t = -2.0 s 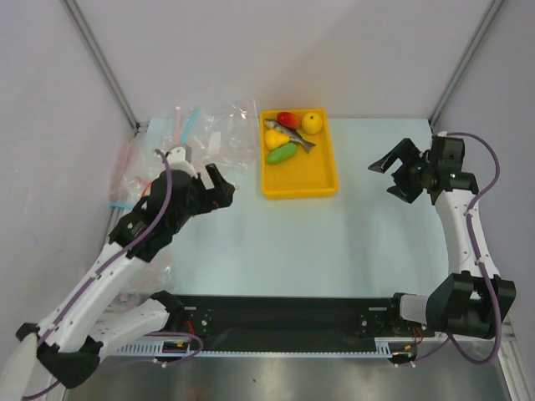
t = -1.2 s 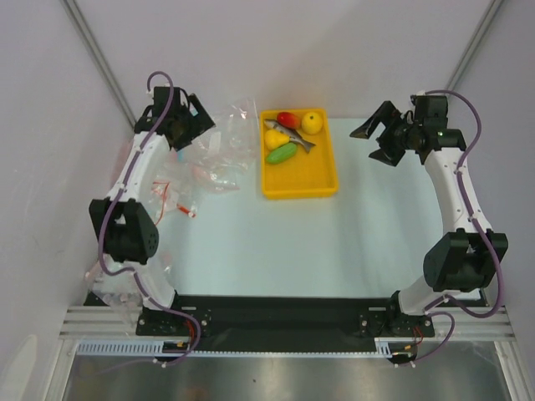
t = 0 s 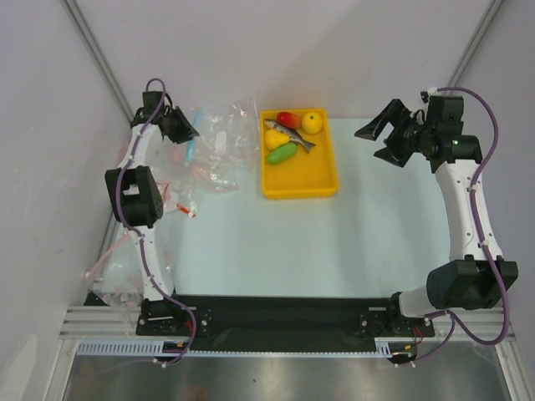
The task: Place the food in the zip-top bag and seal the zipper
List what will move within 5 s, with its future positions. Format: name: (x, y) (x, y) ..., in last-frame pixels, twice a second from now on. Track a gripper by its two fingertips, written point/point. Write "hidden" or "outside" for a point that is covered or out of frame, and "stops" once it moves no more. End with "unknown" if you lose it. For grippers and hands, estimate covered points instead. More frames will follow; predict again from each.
clear bag with blue zipper: (221, 140) (221, 144) (221, 151) (237, 172) (250, 190) (255, 189) (257, 187) (257, 186) (257, 186) stops
robot's left gripper: (194, 138)/(198, 135) (201, 145)/(201, 145) (209, 126)/(209, 126) (242, 162)/(242, 162) (260, 184)/(260, 184) (269, 182)/(269, 182) (274, 181)/(274, 181) (274, 182)/(276, 182) (248, 164)/(264, 166) (253, 165)/(269, 167) (256, 166)/(272, 169)
robot's right gripper: (357, 134)/(375, 152) (356, 137)/(373, 156) (321, 123)/(342, 134) (309, 151)/(336, 156) (286, 155)/(302, 161) (274, 163)/(288, 168) (271, 169)/(282, 173) (275, 174)/(275, 174) (276, 175)/(276, 175) (274, 174)/(274, 174) (272, 173)/(272, 173)

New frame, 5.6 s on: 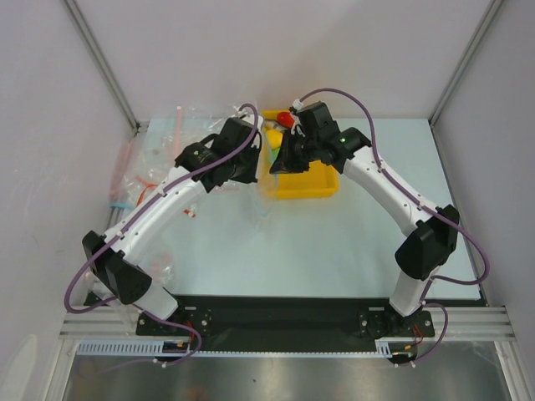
clear bag with blue zipper: (263, 182) (253, 182) (240, 183) (238, 187) (226, 192) (214, 197) (220, 194) (225, 195) (226, 195) (224, 195) (229, 196)
yellow tray: (298, 154) (298, 154) (298, 154) (298, 154) (298, 154) (298, 154) (298, 154) (298, 154) (298, 154) (312, 171) (313, 173)
green cucumber: (282, 153) (282, 153) hidden hidden hidden (282, 153) (282, 153) (282, 153) (282, 153) (296, 171) (301, 177)
yellow pear: (276, 139) (276, 139) (276, 139) hidden hidden (276, 139) (276, 139) (276, 139) (276, 139) (289, 156) (297, 161)
round yellow apple: hidden hidden hidden (312, 123) (312, 123) (312, 123) hidden (312, 123) (312, 123) (327, 140) (329, 142)
red mango: (288, 119) (288, 119) (288, 119) (288, 119) (288, 119) (288, 119) (288, 119) (288, 119) (288, 119) (303, 135) (305, 137)
grey toy fish: (289, 134) (289, 134) (289, 134) hidden hidden (289, 134) (289, 134) (289, 134) (289, 134) (302, 149) (303, 151)
robot's left gripper: (252, 174)/(253, 174) (244, 174)/(244, 174) (232, 171)/(232, 171) (221, 176)/(221, 176) (209, 161)/(209, 161) (216, 182)/(216, 182) (230, 181)/(230, 181) (235, 176)/(235, 176) (234, 175)/(234, 175) (233, 178)/(233, 178) (239, 180)/(239, 180)
robot's right gripper: (272, 171)/(272, 171) (271, 175)/(278, 177) (250, 177)/(260, 179) (252, 180)/(258, 181) (259, 183)/(264, 184) (230, 191)/(244, 194) (261, 165)/(284, 170) (298, 152)/(319, 156) (288, 163)/(309, 169) (319, 203)/(342, 208) (330, 184)/(352, 195)

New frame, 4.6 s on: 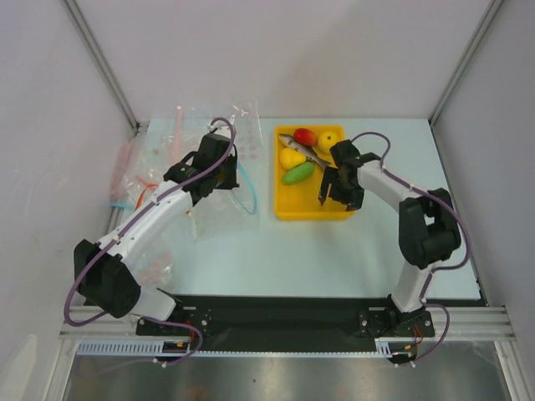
clear bag with blue zipper: (224, 195) (229, 196) (232, 194) (233, 192) (237, 189) (246, 184) (268, 176) (262, 173) (256, 169) (250, 166) (241, 167)
green cucumber: (298, 173) (301, 177) (301, 177) (300, 176) (294, 169) (280, 154) (268, 166) (263, 173) (257, 170) (250, 167) (242, 171)
robot's left gripper: (233, 179)/(233, 179) (240, 180)/(240, 180) (240, 173)/(240, 173) (240, 174)/(240, 174) (244, 169)/(244, 169) (255, 168)/(255, 168) (263, 159)/(263, 159) (257, 154)/(257, 154) (246, 154)/(246, 154) (241, 151)/(241, 151) (226, 154)/(226, 154)
robot's right gripper: (323, 203)/(346, 209) (328, 178)/(349, 190) (306, 163)/(321, 181) (306, 167)/(314, 178) (308, 157)/(318, 166) (282, 132)/(294, 136) (266, 143)/(279, 146) (272, 145)/(296, 150) (298, 136)/(318, 146) (270, 151)/(288, 154) (270, 160)/(270, 160)

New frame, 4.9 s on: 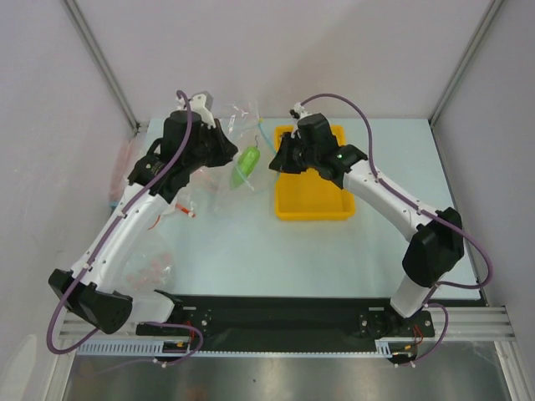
clear bag with blue zipper: (244, 165) (232, 173) (219, 170) (224, 173) (229, 174) (229, 174) (231, 173) (241, 171) (258, 166) (260, 162) (271, 164)
green cucumber: (245, 165) (232, 187) (212, 190) (215, 191) (219, 193) (219, 193) (219, 193) (227, 190) (246, 187) (238, 181) (258, 181)
yellow pear: hidden hidden (291, 160) (291, 160) (291, 160) (291, 160) (299, 169) (281, 151) (270, 147) (256, 177) (268, 183)
robot's left gripper: (235, 149)/(235, 149) (190, 165)/(190, 165) (199, 154)/(199, 154) (217, 155)/(217, 155) (223, 159)/(223, 159) (224, 161)/(224, 161) (229, 161)/(229, 161) (244, 158)/(244, 158) (253, 149)/(253, 149) (252, 140)/(252, 140) (249, 141)/(249, 141)
robot's right gripper: (271, 166)/(272, 166) (272, 158)/(272, 158) (267, 156)/(289, 159) (288, 145)/(309, 154) (283, 150)/(305, 154) (284, 156)/(300, 158) (295, 163)/(306, 164) (287, 139)/(297, 139) (270, 141)/(275, 140) (269, 147)/(282, 147) (279, 150)/(297, 149)

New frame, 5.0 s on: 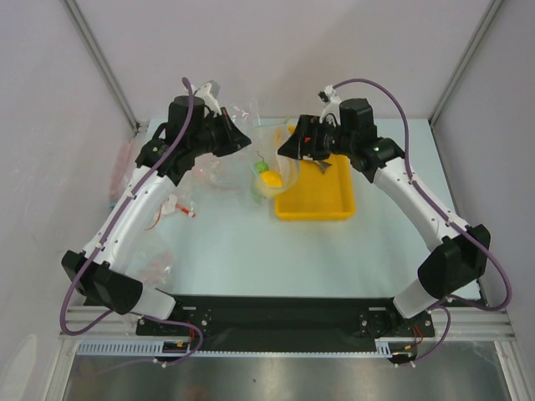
clear bag with blue zipper: (272, 164) (259, 167) (239, 171) (253, 179) (256, 182) (256, 185) (256, 186) (258, 184) (260, 180) (261, 178) (260, 173)
green cucumber: (260, 181) (243, 188) (224, 190) (237, 195) (243, 194) (246, 197) (246, 199) (248, 197) (249, 193) (249, 190) (246, 184)
yellow pear: (269, 183) (255, 189) (241, 186) (252, 196) (253, 200) (253, 204) (253, 206) (254, 203) (256, 200) (256, 197) (253, 192)
round yellow apple: hidden hidden hidden (329, 144) (329, 144) (329, 144) (328, 144) (327, 145) (316, 144) (299, 139) (278, 147)
red mango: (305, 137) hidden hidden (305, 137) (305, 137) (305, 137) (304, 137) (304, 137) (308, 139) (316, 141) (319, 143)
robot's left gripper: (249, 141)/(249, 141) (234, 147)/(234, 147) (208, 148)/(208, 148) (247, 172)/(247, 172) (246, 164)/(246, 164) (242, 163)/(242, 163) (243, 164)/(243, 164) (243, 160)/(243, 160) (244, 160)/(244, 160) (247, 157)/(247, 157) (251, 147)/(251, 147)
robot's right gripper: (279, 151)/(296, 151) (278, 157)/(280, 156) (276, 161)/(284, 160) (295, 164)/(316, 166) (311, 135)/(329, 142) (319, 130)/(342, 135) (320, 138)/(342, 140) (319, 140)/(338, 142) (318, 144)/(335, 146) (311, 133)/(328, 132) (276, 147)/(287, 138)

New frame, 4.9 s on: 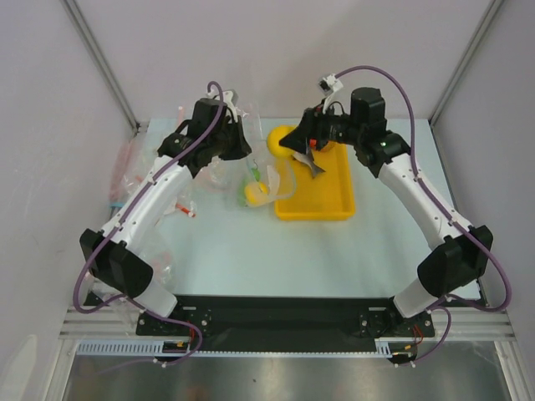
clear bag with blue zipper: (262, 175) (254, 170) (254, 167) (243, 170) (243, 173) (240, 174) (242, 176) (241, 176) (243, 176) stops
green cucumber: (249, 186) (239, 179) (242, 177) (229, 181) (232, 186) (226, 189) (229, 190) (227, 190) (230, 190) stops
yellow pear: (256, 193) (246, 188) (249, 187) (236, 190) (238, 195) (233, 197) (236, 197) (234, 197) (236, 197) stops
round yellow apple: (282, 141) (268, 165) (265, 182) (253, 187) (254, 188) (250, 190) (252, 191) (251, 192) (253, 191) stops
grey toy fish: (302, 155) (302, 155) (302, 155) (302, 155) (302, 155) (300, 155) (300, 155) (299, 155) (300, 155) (298, 154) (287, 136)
robot's left gripper: (250, 150)/(250, 150) (252, 137)/(252, 137) (248, 137)/(248, 137) (240, 142)/(240, 142) (230, 147)/(230, 147) (230, 148)/(230, 148) (235, 149)/(235, 149) stops
robot's right gripper: (282, 140)/(295, 132) (269, 153)/(285, 144) (293, 134)/(313, 132) (310, 134)/(333, 140) (300, 145)/(321, 152) (305, 169)/(315, 171) (312, 177)/(312, 177) (302, 162)/(322, 159) (303, 170)/(319, 167) (308, 175)/(308, 175) (298, 151)/(298, 151)

